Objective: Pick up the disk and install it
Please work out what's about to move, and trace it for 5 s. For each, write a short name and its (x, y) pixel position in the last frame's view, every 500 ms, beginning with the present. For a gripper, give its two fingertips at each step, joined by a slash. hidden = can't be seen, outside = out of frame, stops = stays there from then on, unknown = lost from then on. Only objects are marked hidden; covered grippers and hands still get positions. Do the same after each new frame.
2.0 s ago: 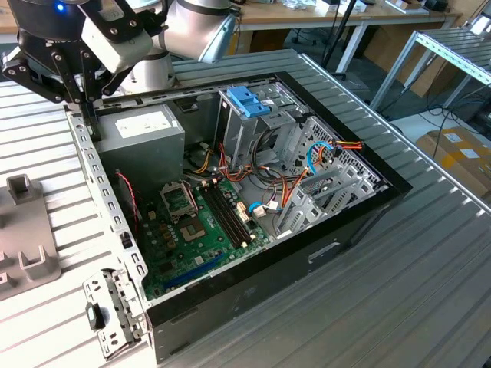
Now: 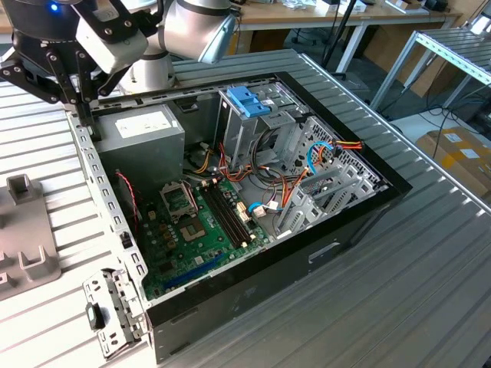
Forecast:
gripper: (87, 126)/(87, 126) (86, 126)/(86, 126) (85, 126)/(84, 126) (83, 127)/(83, 127) (82, 127)/(82, 127) (81, 127)/(80, 127) (79, 127)/(78, 128) (77, 128)/(76, 128) (75, 128)/(74, 128) stops

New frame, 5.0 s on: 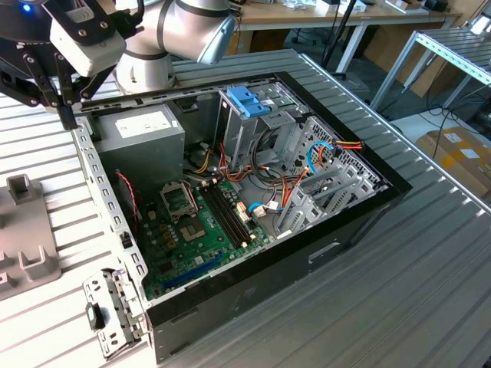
gripper: (71, 129)/(71, 129) (70, 129)/(69, 129) (67, 130)/(67, 130) (66, 130)/(65, 130) (64, 131)/(64, 131) (62, 131)/(62, 131) (60, 131)/(60, 131) (58, 132)/(58, 132) (56, 132)/(55, 132) (53, 133)/(52, 133) (51, 133)/(50, 133)

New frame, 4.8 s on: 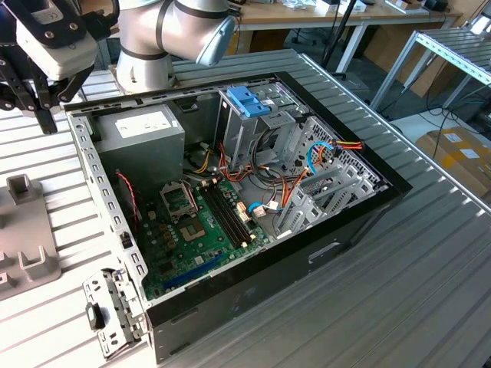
gripper: (52, 133)/(51, 133) (50, 134)/(49, 134) (46, 134)/(46, 134) (44, 135)/(43, 135) (42, 135)/(41, 135) (40, 136)/(39, 136) (38, 136)/(37, 136) (35, 137)/(35, 137) (33, 137)/(32, 137) (31, 138)/(30, 138) (28, 138)/(27, 138)

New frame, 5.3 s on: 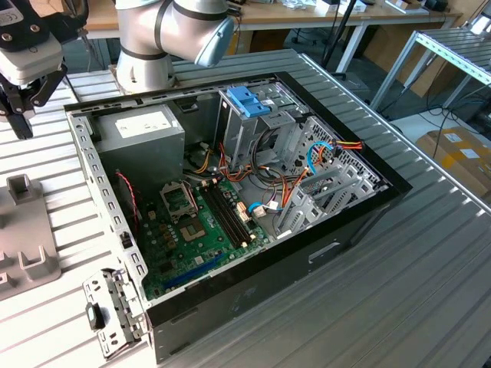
gripper: (26, 138)/(26, 139) (25, 139)/(24, 139) (24, 139)/(23, 139) (23, 139)/(22, 139) (21, 140)/(21, 140) (21, 140)/(20, 140) (20, 140)/(20, 140) (19, 140)/(19, 140) (18, 140)/(17, 140) stops

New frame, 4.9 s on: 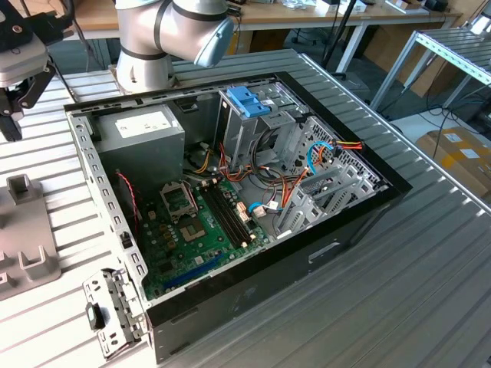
gripper: (16, 141)/(15, 141) (14, 141)/(14, 141) (12, 141)/(12, 142) (12, 142)/(11, 142) (11, 142)/(10, 142) (10, 143)/(9, 143) (10, 143)/(9, 143) (7, 143)/(7, 143) (5, 144)/(5, 144) stops

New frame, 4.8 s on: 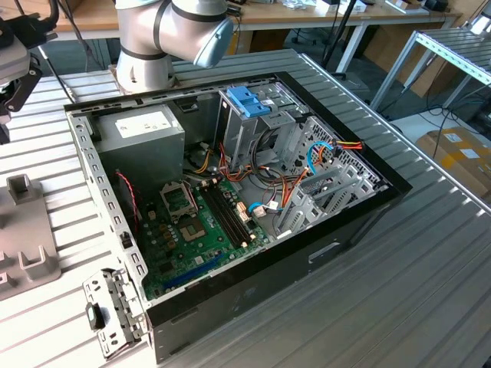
gripper: (4, 144)/(3, 144) (3, 145)/(2, 145) (2, 145)/(1, 145) (1, 145)/(0, 145) outside outside outside outside outside outside outside

